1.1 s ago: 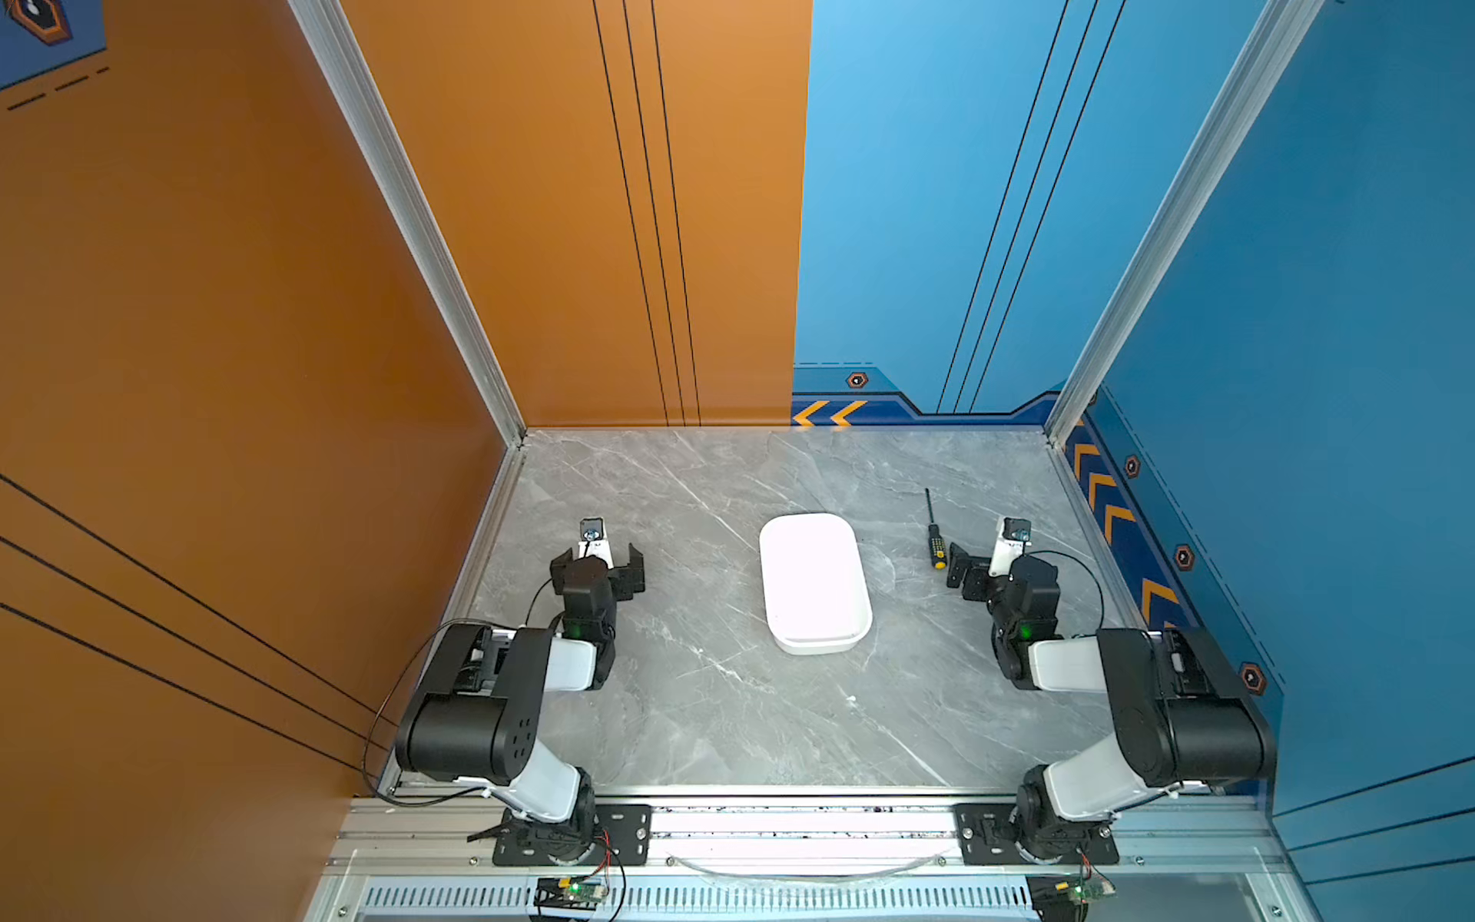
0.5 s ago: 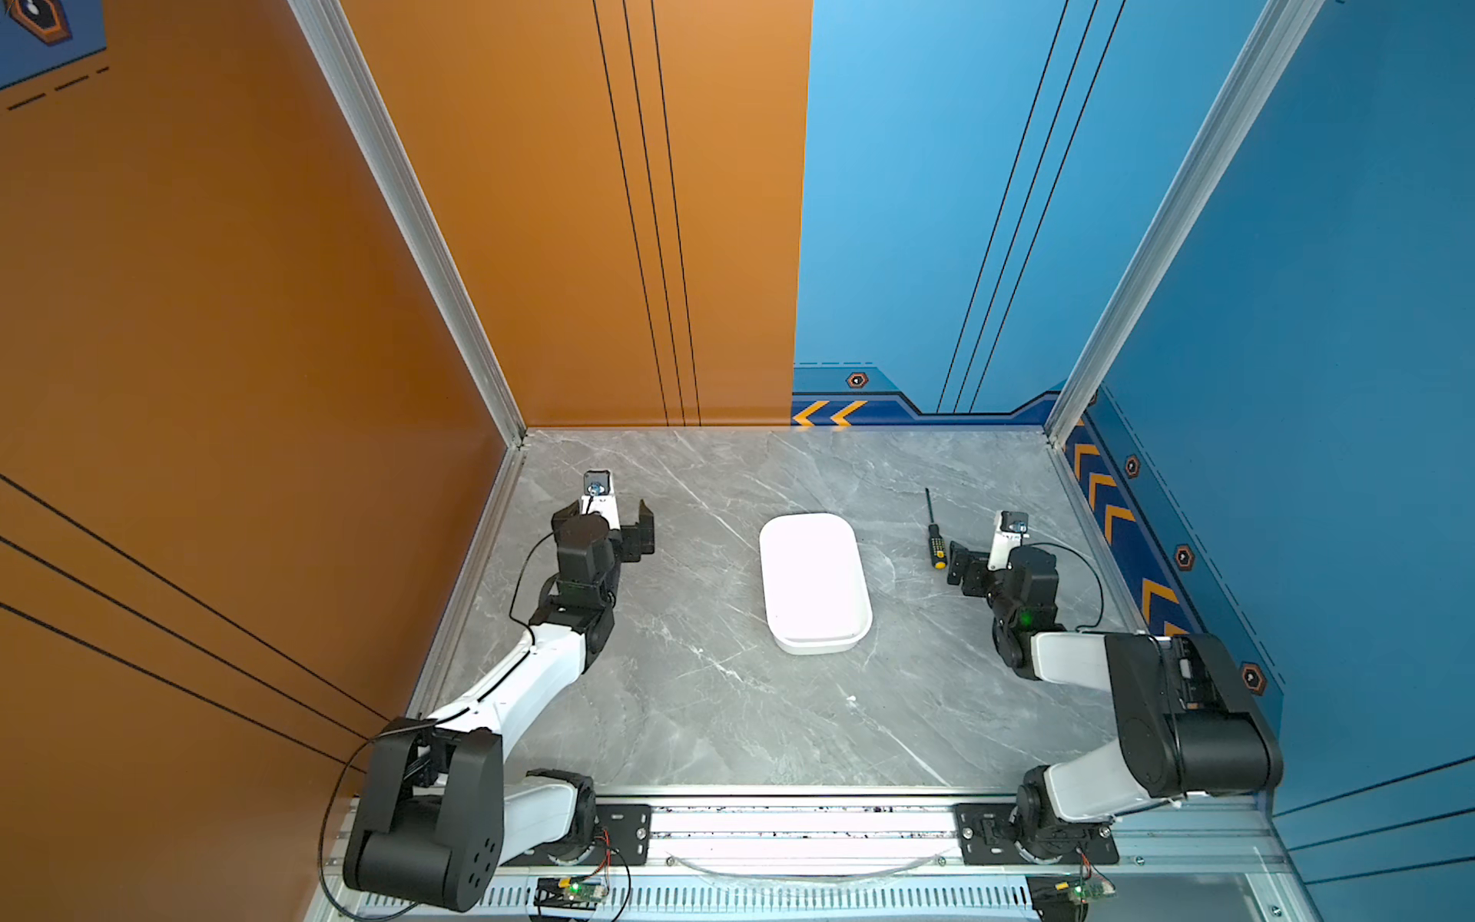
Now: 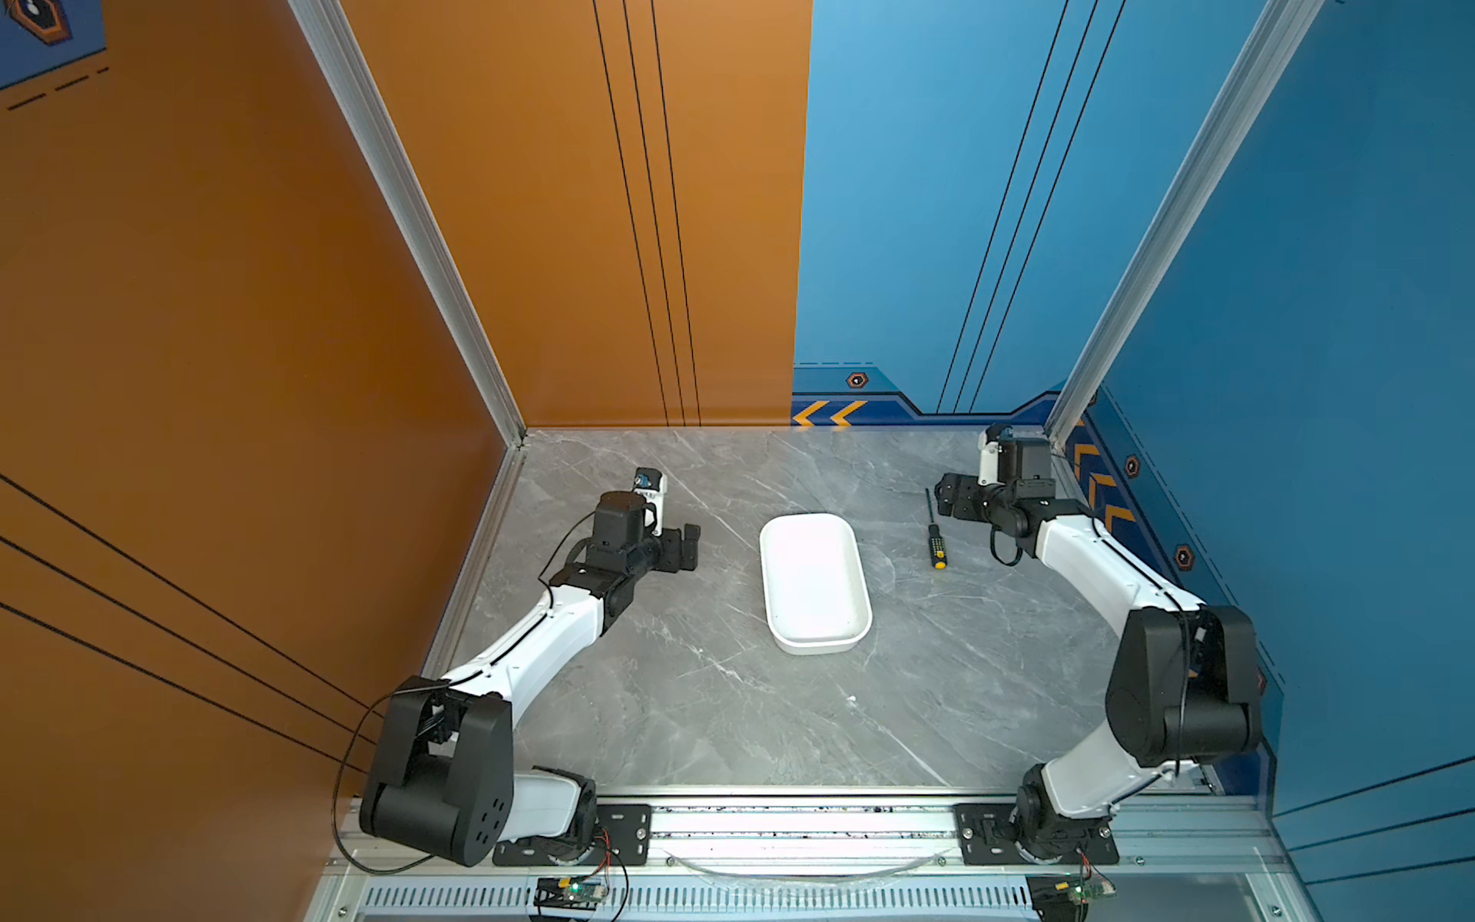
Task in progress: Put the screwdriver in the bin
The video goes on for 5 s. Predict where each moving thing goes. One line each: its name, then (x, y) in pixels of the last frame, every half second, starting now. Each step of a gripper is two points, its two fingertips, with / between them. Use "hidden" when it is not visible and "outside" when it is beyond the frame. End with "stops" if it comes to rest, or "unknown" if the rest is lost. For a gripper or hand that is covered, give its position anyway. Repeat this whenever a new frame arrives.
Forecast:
black and yellow screwdriver: (933, 535) (933, 535) (933, 535) (933, 535) (929, 532) (927, 530) (918, 523) (857, 543) (832, 579) (826, 589) (818, 586)
left gripper: (668, 530)/(696, 528) (698, 551)/(714, 549) stops
right gripper: (938, 486)/(966, 484) (924, 537)/(950, 537) (915, 549)/(947, 549) (920, 553)/(945, 553) (920, 549)/(938, 549) (922, 547)/(941, 544) (911, 543)/(930, 540) (849, 565)/(870, 563) (824, 598)/(844, 598) (819, 608)/(839, 608) (810, 605)/(829, 605)

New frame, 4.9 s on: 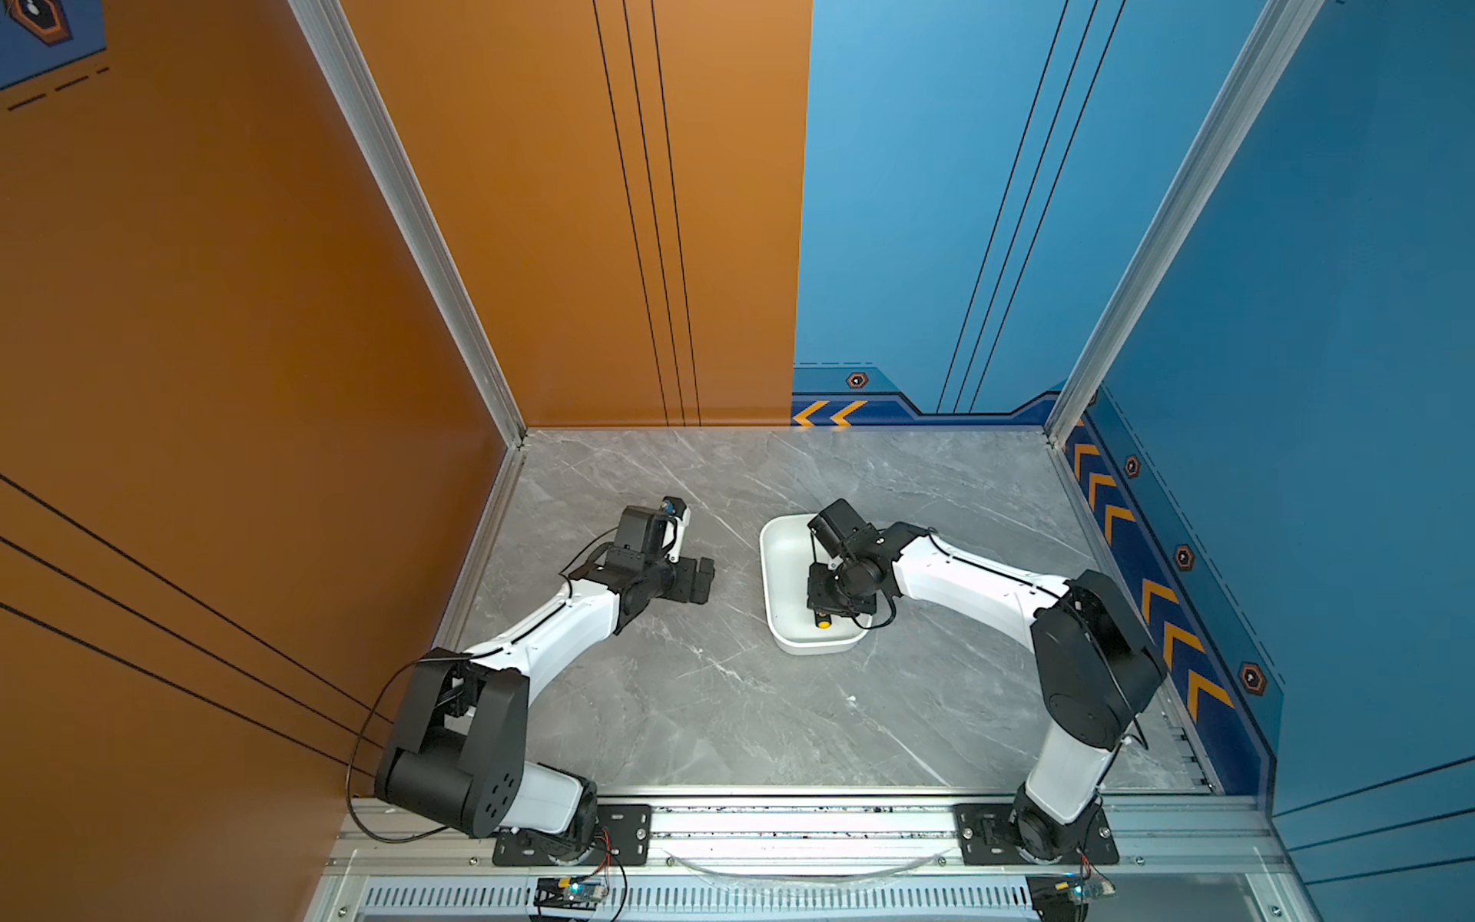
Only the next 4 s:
left gripper: (696, 562)/(712, 560) (696, 562)/(712, 560) (696, 562)/(712, 560) (695, 561)/(711, 559) (688, 557)/(706, 554) (627, 549)/(657, 544) (576, 562)/(632, 558) stops
right gripper: (811, 604)/(830, 604) (807, 609)/(827, 609) (806, 611)/(830, 611) (805, 604)/(833, 604) (806, 569)/(836, 571) (949, 535)/(986, 537) (966, 571)/(1021, 576) (954, 553)/(1016, 558) (953, 550)/(1016, 555)

